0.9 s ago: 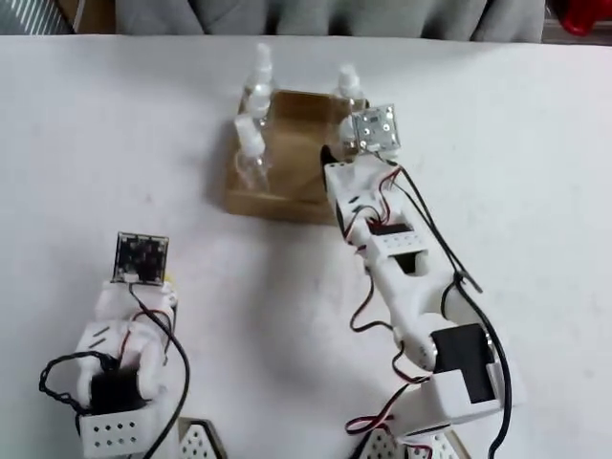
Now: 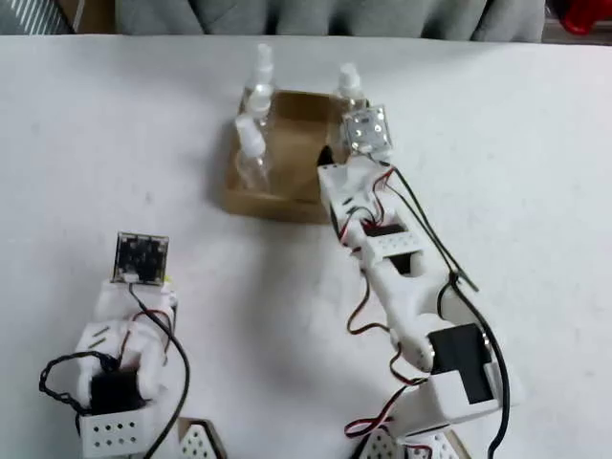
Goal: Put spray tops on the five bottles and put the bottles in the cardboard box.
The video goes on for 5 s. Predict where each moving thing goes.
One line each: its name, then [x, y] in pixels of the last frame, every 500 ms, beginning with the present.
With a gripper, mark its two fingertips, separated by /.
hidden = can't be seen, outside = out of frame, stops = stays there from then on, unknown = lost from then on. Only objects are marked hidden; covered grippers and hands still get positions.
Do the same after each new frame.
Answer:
left gripper: [156, 292]/[167, 284] [156, 292]/[167, 284] [156, 292]/[167, 284] [156, 292]/[167, 284] [156, 292]/[167, 284] [156, 292]/[167, 284] [156, 292]/[167, 284] [159, 294]/[170, 288] [162, 298]/[174, 293] [168, 309]/[179, 305] [170, 313]/[181, 309]
right gripper: [327, 146]/[361, 144] [328, 156]/[388, 150] [324, 157]/[399, 152] [327, 162]/[404, 157] [334, 168]/[373, 162] [351, 208]/[367, 208] [364, 243]/[378, 242] [366, 273]/[378, 269] [365, 302]/[375, 295] [360, 325]/[370, 317] [359, 330]/[368, 322]

